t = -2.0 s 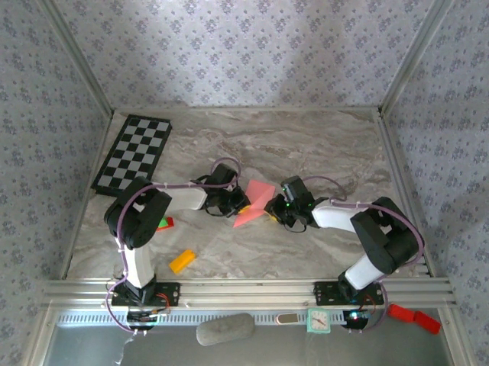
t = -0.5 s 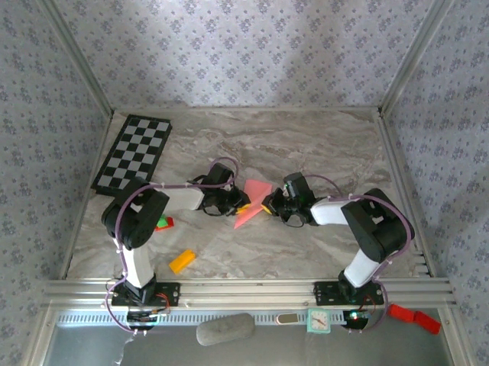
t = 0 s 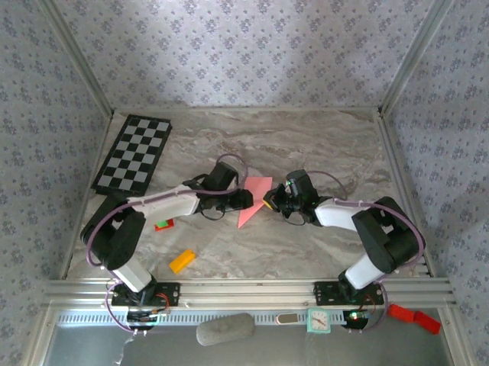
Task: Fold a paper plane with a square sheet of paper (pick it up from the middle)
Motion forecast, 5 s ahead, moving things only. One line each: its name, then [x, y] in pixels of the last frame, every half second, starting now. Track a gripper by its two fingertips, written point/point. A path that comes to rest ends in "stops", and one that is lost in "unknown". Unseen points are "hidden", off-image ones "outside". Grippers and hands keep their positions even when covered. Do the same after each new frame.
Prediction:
pink folded paper: [255, 197] [260, 197] [262, 195] stops
robot's left gripper: [238, 205]/[250, 203] [246, 205]/[260, 213] [247, 207]/[256, 216] [251, 207]/[256, 213] [253, 214]/[254, 215] [254, 216]/[254, 216] [254, 214]/[254, 214] [257, 212]/[257, 212] stops
robot's right gripper: [264, 199]/[264, 199] [267, 198]/[267, 198] [268, 198]/[269, 199] [269, 201]/[270, 203] [274, 196]/[281, 209] [283, 195]/[292, 208] [280, 191]/[292, 201] [276, 190]/[287, 199] [269, 198]/[283, 204] [264, 195]/[278, 199] [264, 196]/[279, 199]

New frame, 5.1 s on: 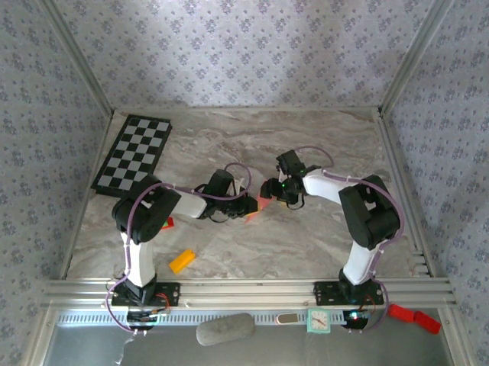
robot's left gripper: [258, 210]/[259, 209] [254, 210]/[258, 208] [249, 208]/[256, 205] [246, 213]/[255, 212] [246, 213]/[252, 213] [246, 213]/[251, 213] [246, 214]/[251, 213] [245, 213]/[251, 212] [251, 207]/[254, 206] [256, 213]/[257, 212] [255, 213]/[256, 213]

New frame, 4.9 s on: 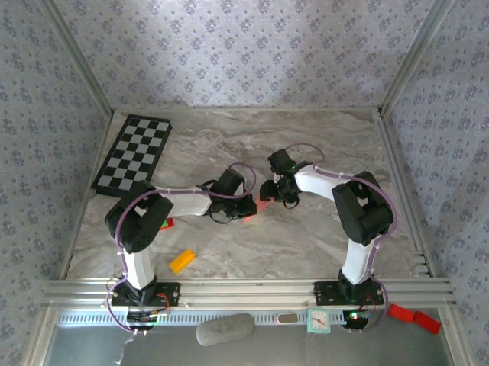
robot's right gripper: [266, 200]/[280, 201] [266, 201]/[281, 202] [267, 202]/[281, 203] [267, 202]/[281, 203] [265, 199]/[280, 200] [271, 192]/[284, 194] [261, 203]/[262, 203] [260, 204]/[261, 204] [267, 196]/[268, 197] [260, 192]/[261, 193] [256, 194]/[257, 195]

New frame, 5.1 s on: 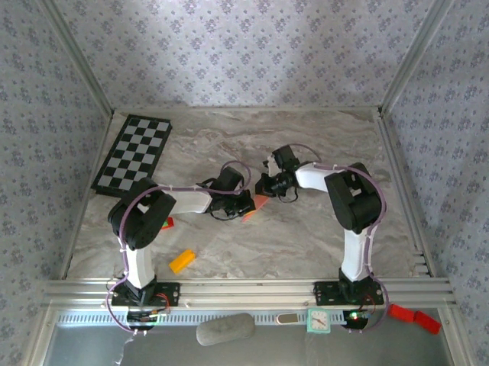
robot's right gripper: [257, 192]/[257, 193] [265, 177]/[266, 177] [260, 200]/[260, 200] [268, 193]/[269, 194] [292, 176]/[293, 176] [268, 189]/[269, 189] [257, 200]/[257, 200] stops

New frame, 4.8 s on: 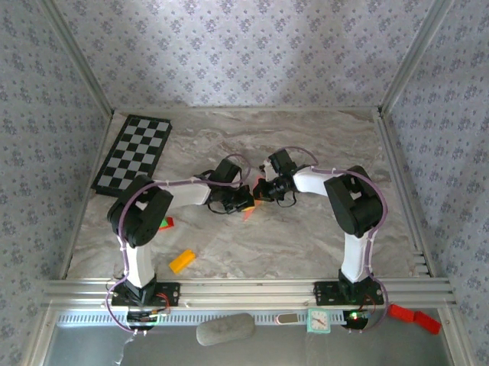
pink folded paper: [258, 193] [258, 193] [258, 194] [258, 194] [258, 195] [258, 195] [258, 195] [255, 197] [254, 197] [232, 183] [231, 195]
robot's left gripper: [253, 207]/[253, 206] [252, 209]/[253, 209] [248, 215]/[248, 214] [243, 218]/[243, 218] [239, 224]/[239, 224] [221, 216]/[225, 216] [178, 190]/[202, 184] [163, 198]/[189, 189] [163, 198]/[188, 190] [166, 202]/[189, 190] [187, 204]/[202, 193]
robot's right gripper: [255, 198]/[255, 198] [255, 198]/[255, 198] [255, 198]/[255, 198] [254, 199]/[254, 199] [254, 199]/[254, 199] [253, 195]/[258, 196] [259, 186]/[273, 188] [254, 195]/[266, 197] [264, 193]/[264, 194] [241, 174]/[241, 174] [239, 196]/[240, 196]

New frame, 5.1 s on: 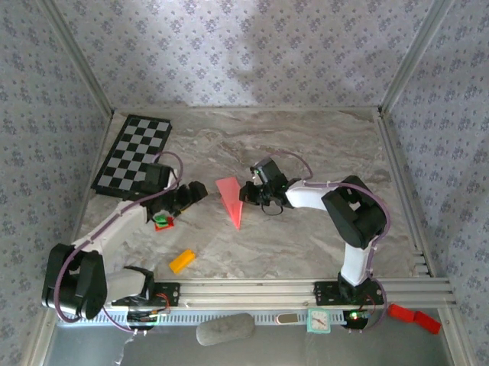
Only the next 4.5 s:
robot's left gripper: [191, 204]/[206, 194] [220, 206]/[230, 201] [228, 202]/[234, 199] [226, 203]/[231, 201] [224, 200]/[224, 200] [218, 200]/[223, 197] [227, 205]/[234, 201] [230, 209]/[236, 206] [235, 210]/[240, 207] [238, 211]/[244, 208]

